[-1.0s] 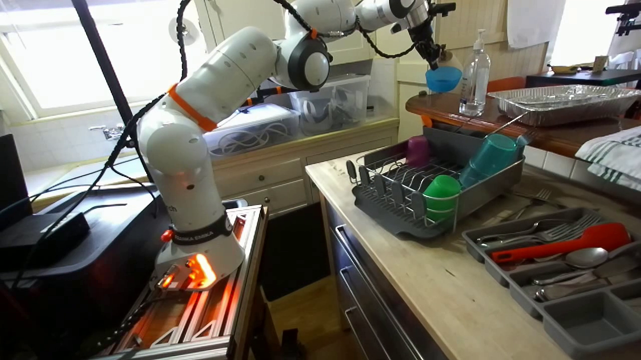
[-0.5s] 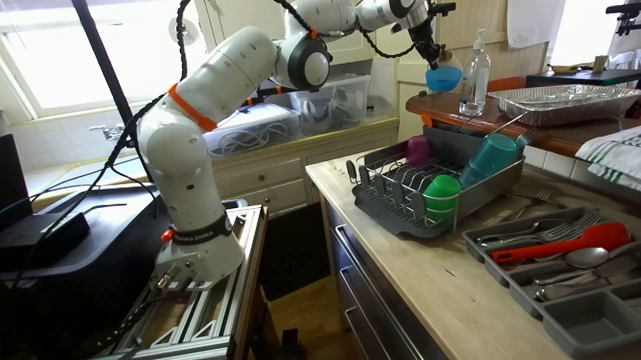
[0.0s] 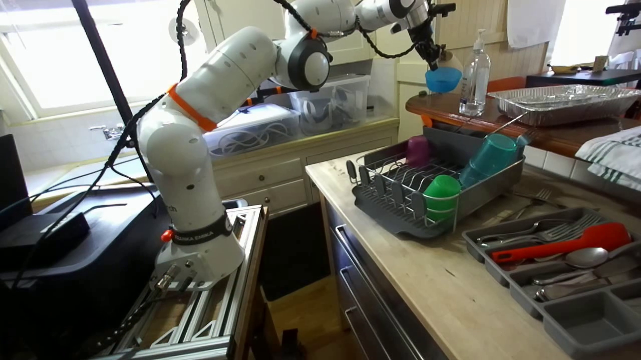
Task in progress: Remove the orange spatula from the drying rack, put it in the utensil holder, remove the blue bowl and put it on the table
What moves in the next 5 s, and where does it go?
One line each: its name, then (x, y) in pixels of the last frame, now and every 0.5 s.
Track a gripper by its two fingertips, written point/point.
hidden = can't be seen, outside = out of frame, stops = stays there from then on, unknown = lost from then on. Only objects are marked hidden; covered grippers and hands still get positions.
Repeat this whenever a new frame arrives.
blue bowl: (443, 79) (441, 83) (444, 92) (441, 95) (440, 76) (439, 76) (439, 80) (441, 90) (450, 99) (444, 117) hidden
gripper: (435, 69)/(435, 69) (433, 73)/(434, 73) (439, 82)/(440, 82) (438, 86)/(439, 86) (433, 67)/(433, 67) (429, 65)/(430, 66) (431, 68)/(431, 68) (432, 80)/(432, 80) (439, 90)/(440, 91) (446, 88)/(453, 88) (437, 80)/(452, 80)

